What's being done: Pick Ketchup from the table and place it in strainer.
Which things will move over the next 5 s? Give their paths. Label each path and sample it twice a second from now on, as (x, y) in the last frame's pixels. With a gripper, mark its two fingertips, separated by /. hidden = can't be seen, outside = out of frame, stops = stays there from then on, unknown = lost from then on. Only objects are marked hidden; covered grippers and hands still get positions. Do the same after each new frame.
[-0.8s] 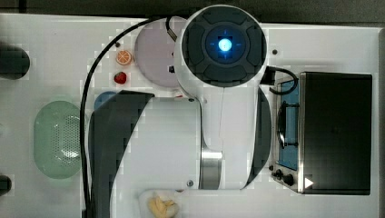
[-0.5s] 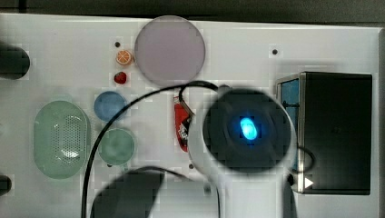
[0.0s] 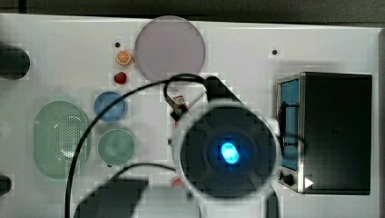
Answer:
red ketchup bottle: (183, 122) hidden hidden hidden hidden hidden hidden (145, 98) (82, 117) (62, 135) (65, 138)
robot gripper: (196, 139)/(235, 128) (179, 117)/(217, 112) (174, 119)/(209, 121) (172, 121)/(204, 124) (174, 121)/(199, 125) (178, 120)/(195, 123) (174, 111)/(194, 114) (134, 104)/(157, 107) (71, 123)/(92, 126) (53, 138)/(70, 142) (56, 138)/(74, 142)

